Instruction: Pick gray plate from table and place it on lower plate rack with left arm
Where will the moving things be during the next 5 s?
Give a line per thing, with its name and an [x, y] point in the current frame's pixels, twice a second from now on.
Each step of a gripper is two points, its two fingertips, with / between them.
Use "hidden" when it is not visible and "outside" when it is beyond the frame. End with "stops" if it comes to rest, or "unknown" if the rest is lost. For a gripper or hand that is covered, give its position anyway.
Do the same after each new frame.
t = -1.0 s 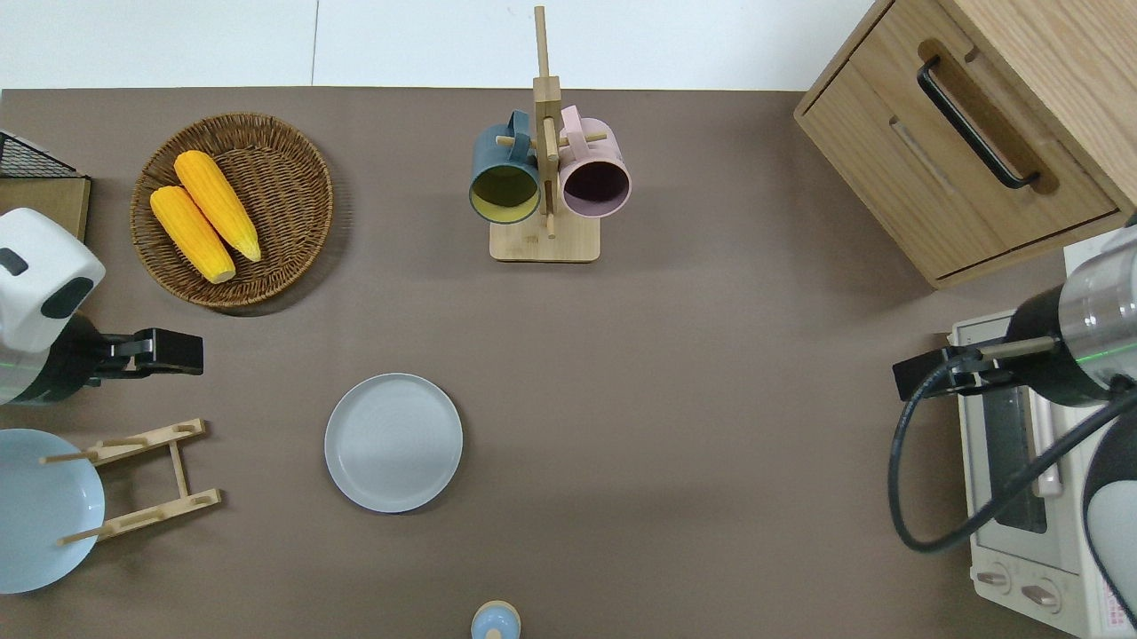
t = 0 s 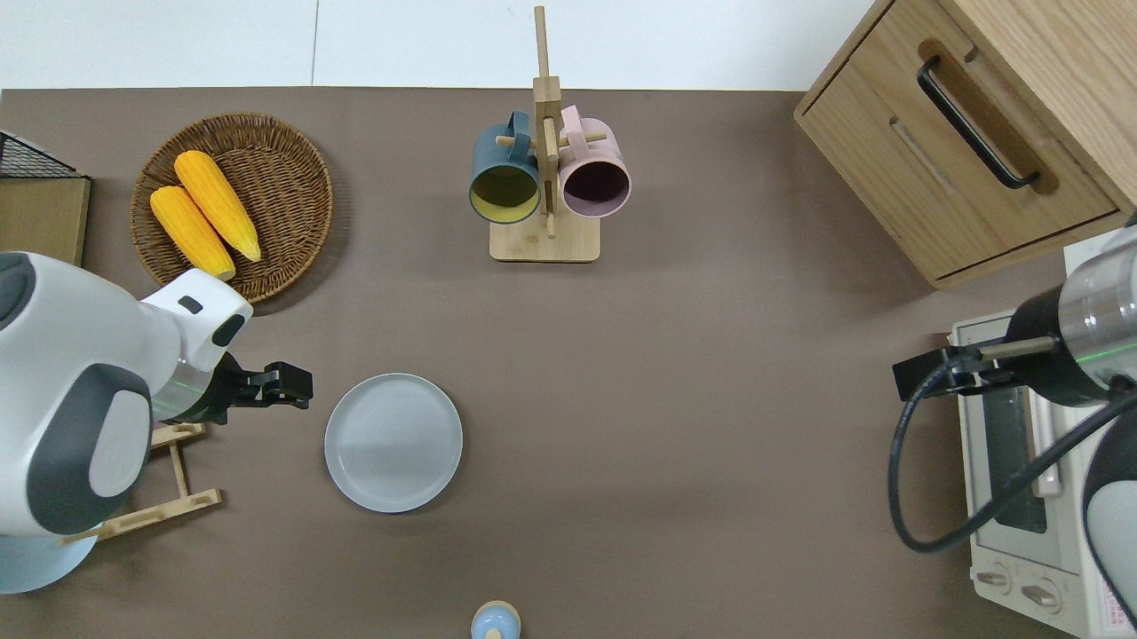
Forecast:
gray plate: [393, 442] [393, 442] [393, 442] [391, 441] [364, 420] [334, 406] [207, 438] [90, 465] [90, 475] [117, 480] [122, 479]
left gripper: [311, 387]/[282, 382] [354, 404]/[333, 403] [360, 423]/[345, 422] [351, 427]/[346, 426] [312, 408]/[307, 406] [275, 394]/[269, 392] [162, 414]/[155, 413] [65, 421]/[57, 421] [58, 436]/[50, 437] [72, 453]/[65, 456] [83, 456]/[66, 461]

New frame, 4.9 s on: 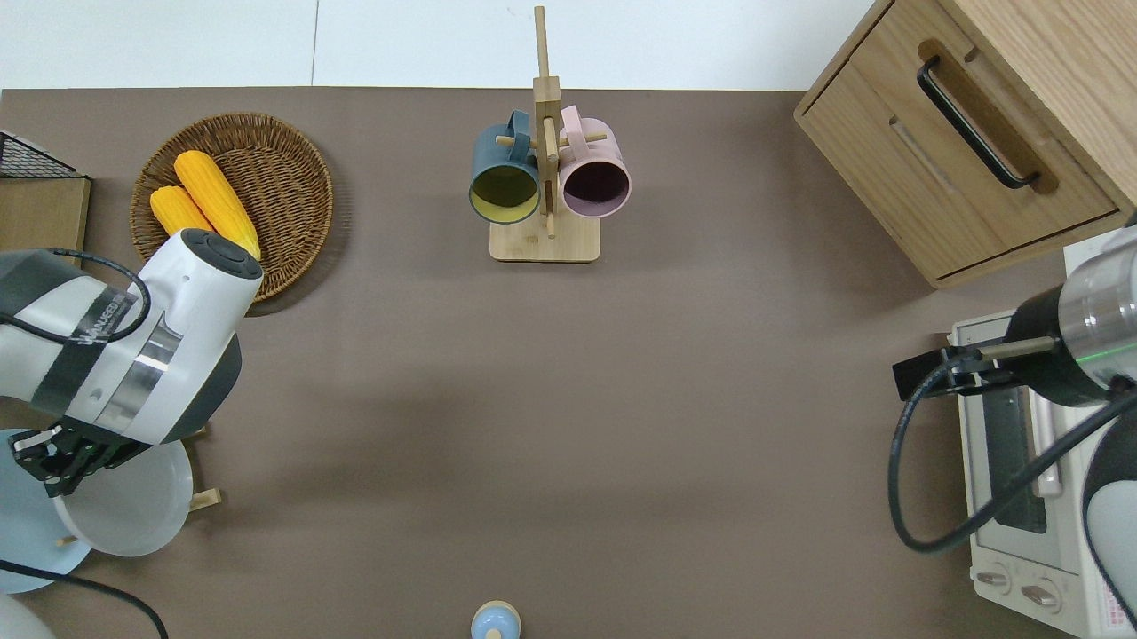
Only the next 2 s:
left gripper: [75, 456]/[68, 460] [137, 453]/[62, 467] [214, 406]/[145, 420] [262, 385]/[209, 386] [246, 374]/[204, 365]

